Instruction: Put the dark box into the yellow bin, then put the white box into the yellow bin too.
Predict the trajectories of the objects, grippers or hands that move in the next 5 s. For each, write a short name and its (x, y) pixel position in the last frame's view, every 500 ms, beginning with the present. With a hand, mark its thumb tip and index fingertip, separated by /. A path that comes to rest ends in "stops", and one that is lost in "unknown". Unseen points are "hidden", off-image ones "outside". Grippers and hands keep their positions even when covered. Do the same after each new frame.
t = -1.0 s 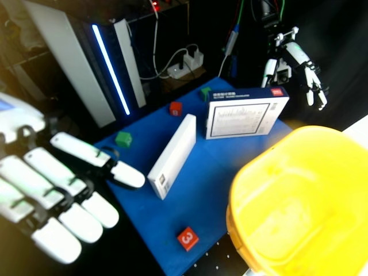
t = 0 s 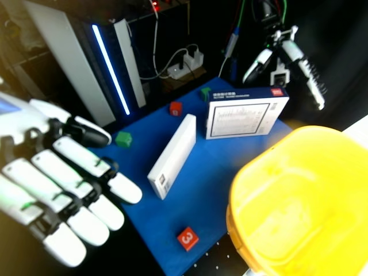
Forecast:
dark blue and white calculator box: (246, 113) (246, 113) (246, 113) (245, 113) (242, 113) (235, 110) (249, 87) (284, 95) (318, 103) (336, 102) (313, 214)
left robot hand: (108, 140)/(137, 197) (111, 140)/(141, 197) (113, 140)/(144, 198) (115, 139)/(147, 197) (116, 140)/(149, 197) (115, 141)/(147, 200) (119, 141)/(151, 198) (136, 140)/(175, 188) (153, 140)/(199, 178) (168, 137)/(221, 169) (171, 131)/(222, 166)
right robot hand: (244, 82)/(320, 108) (239, 82)/(309, 106) (234, 83)/(297, 104) (234, 86)/(282, 114) (238, 91)/(264, 125) (241, 85)/(246, 109) (260, 60)/(267, 85) (287, 64)/(303, 88) (313, 67)/(339, 92) (330, 69)/(367, 92) (321, 93)/(367, 98)

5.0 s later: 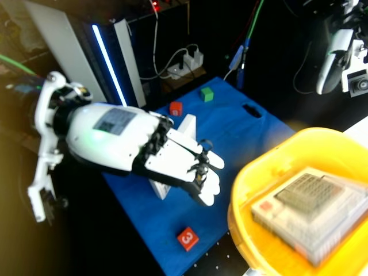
dark blue and white calculator box: (313, 214) (297, 217) stops
slim white box: (173, 156) (173, 156) (173, 156) (173, 156) (172, 156) (170, 155) (187, 139) (205, 116) (222, 105) (241, 139) (275, 190)
left robot hand: (171, 131)/(222, 166) (166, 121)/(219, 140) (162, 120)/(208, 130) (168, 131)/(212, 143) (168, 143)/(202, 158) (170, 144)/(189, 154) (185, 127)/(209, 136) (203, 100)/(232, 109) (221, 85)/(257, 97) (242, 106)/(311, 113) (261, 122)/(367, 109)
right robot hand: (321, 93)/(367, 98) (315, 94)/(367, 95) (311, 102)/(367, 101) (309, 89)/(367, 83) (323, 57)/(367, 49) (345, 45)/(367, 34) (329, 62)/(367, 48) (311, 74)/(367, 64) (303, 78)/(367, 70) (288, 79)/(367, 74) (273, 82)/(363, 78)

